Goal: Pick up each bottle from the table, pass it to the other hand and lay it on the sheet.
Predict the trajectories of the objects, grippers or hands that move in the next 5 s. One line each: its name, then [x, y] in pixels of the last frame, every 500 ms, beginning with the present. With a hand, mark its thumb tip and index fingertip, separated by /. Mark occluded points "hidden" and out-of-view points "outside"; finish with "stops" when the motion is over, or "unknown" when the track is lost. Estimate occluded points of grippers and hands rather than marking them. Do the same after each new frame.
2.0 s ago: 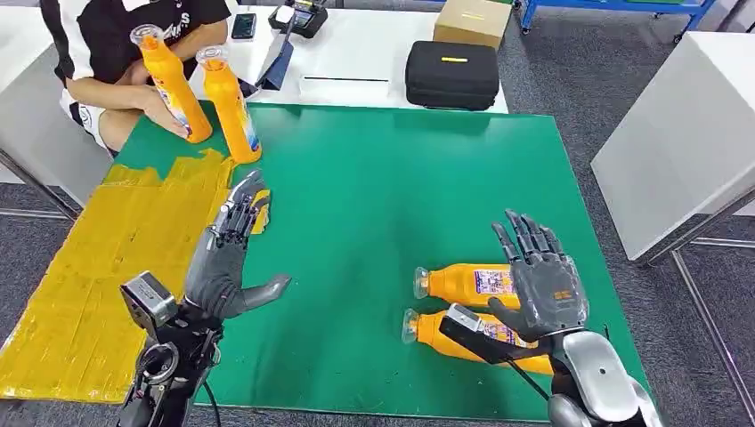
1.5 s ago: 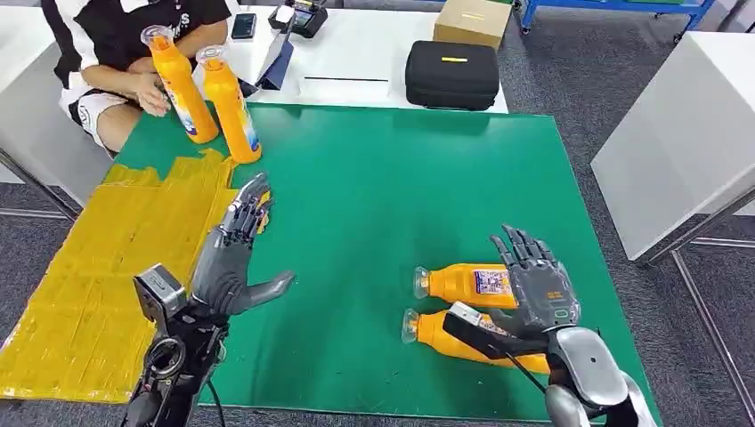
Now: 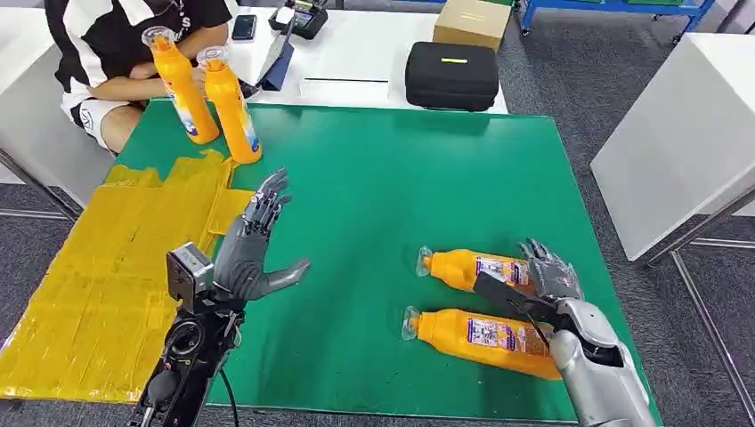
orange detergent bottle: [494, 274] [494, 265] [535, 226] [586, 179] [563, 156] [417, 193] [317, 239] [313, 240] [320, 259] [319, 266] [317, 265]
left robot hand: [308, 263]/[284, 170] [310, 262]/[286, 171] [311, 265]/[288, 175] [311, 270]/[289, 179] [314, 273]/[296, 182] [319, 278]/[306, 185] [321, 285]/[306, 190] [322, 289]/[309, 193] [330, 306]/[317, 230] [331, 309]/[319, 239] [329, 305]/[317, 237]
right robot hand: [508, 297]/[523, 244] [510, 289]/[522, 240] [525, 261]/[548, 223] [542, 228]/[582, 201] [505, 216]/[552, 191] [392, 257]/[428, 211] [326, 303]/[352, 236] [320, 305]/[347, 241] [315, 331]/[336, 266] [312, 338]/[332, 274] [313, 342]/[330, 274]

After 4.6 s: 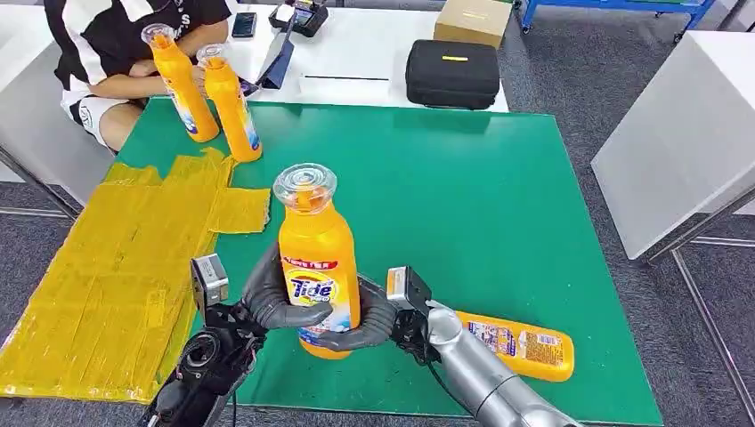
orange detergent bottle: [182, 86] [182, 86] [182, 86] [184, 85] [188, 83] [193, 81] [211, 78] [221, 78] stops
orange detergent bottle: [319, 267] [315, 263] [293, 237] [261, 208] [247, 208] [232, 209] [221, 213] [221, 210] [206, 183] [161, 120] [141, 84]
left robot hand: [330, 309]/[319, 239] [328, 302]/[315, 235] [306, 272]/[291, 208] [273, 238]/[261, 179] [256, 235]/[254, 182] [239, 232]/[247, 185] [230, 236]/[238, 187] [233, 236]/[229, 175] [241, 226]/[224, 151] [250, 203]/[218, 112] [256, 196]/[215, 95]
right robot hand: [311, 339]/[332, 275] [313, 343]/[329, 272] [315, 347]/[317, 253] [325, 349]/[313, 229] [340, 353]/[334, 219] [354, 357]/[356, 210] [357, 358]/[362, 207] [351, 359]/[356, 209] [358, 348]/[364, 211] [382, 320]/[392, 214] [412, 315]/[420, 229]
human hand on the left: [198, 71]/[210, 90] [198, 71]/[210, 90] [198, 71]/[210, 90] [197, 74]/[210, 93] [195, 81]/[210, 103] [193, 89]/[210, 112] [201, 95]/[218, 119] [190, 105]/[200, 127] [162, 110]/[174, 125] [146, 102]/[176, 112] [140, 95]/[175, 106]
human hand on the right: [131, 71]/[134, 84] [131, 71]/[134, 84] [131, 71]/[134, 84] [129, 73]/[134, 85] [124, 77]/[132, 89] [120, 82]/[130, 93] [121, 82]/[132, 94] [124, 83]/[134, 96] [121, 85]/[134, 100] [121, 81]/[133, 95] [123, 77]/[132, 91]

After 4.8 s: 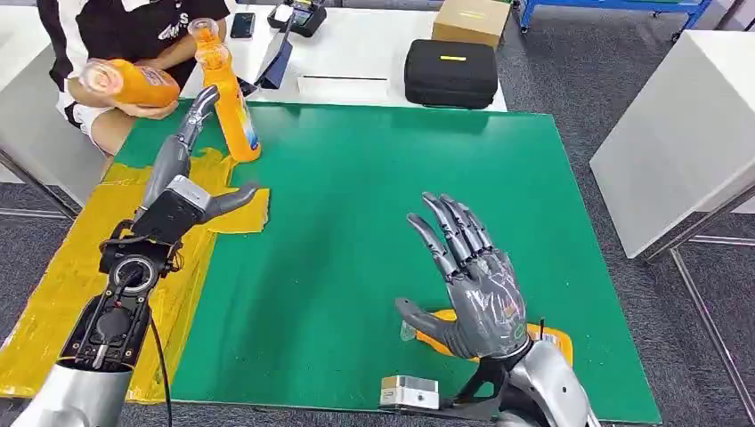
orange detergent bottle: [133, 83] [154, 85] [174, 88] [179, 89] stops
orange detergent bottle: [491, 342] [491, 342] [491, 342] [491, 342] [491, 342] [489, 339] [487, 336] [485, 319] [519, 253] [527, 212] [431, 219]
left robot hand: [255, 189]/[215, 88] [257, 206]/[216, 105] [260, 224]/[217, 121] [263, 230]/[220, 126] [265, 233]/[223, 129] [272, 236]/[232, 131] [280, 238]/[242, 132] [287, 242]/[251, 134] [294, 255]/[265, 146] [307, 267]/[286, 153] [315, 264]/[299, 150]
right robot hand: [396, 303]/[409, 216] [434, 333]/[436, 247] [472, 363]/[463, 279] [487, 372]/[480, 289] [495, 375]/[495, 294] [498, 373]/[500, 302] [499, 370]/[503, 310] [501, 359]/[508, 303] [521, 303]/[549, 245] [512, 260]/[558, 208] [434, 268]/[468, 208]
human hand on the left: [137, 97]/[177, 105] [145, 92]/[172, 109] [153, 87]/[166, 112] [171, 81]/[182, 105] [191, 74]/[202, 95] stops

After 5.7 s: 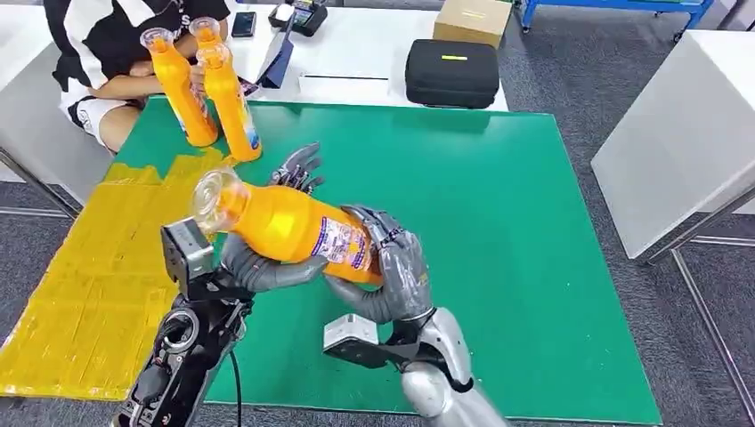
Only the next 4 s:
orange detergent bottle: [296, 230] [289, 230] [282, 229] [280, 230] [263, 213] [238, 183] [227, 180] [207, 227] [193, 235]
left robot hand: [326, 261]/[317, 145] [320, 258]/[315, 145] [315, 255]/[289, 169] [315, 254]/[272, 187] [302, 229]/[256, 172] [261, 210]/[228, 146] [244, 214]/[239, 150] [234, 252]/[242, 206] [224, 257]/[224, 211]
right robot hand: [326, 280]/[343, 209] [318, 280]/[331, 213] [312, 279]/[322, 215] [311, 280]/[319, 218] [316, 290]/[340, 211] [364, 276]/[419, 195] [417, 255]/[489, 185] [429, 248]/[502, 186] [421, 250]/[491, 190]

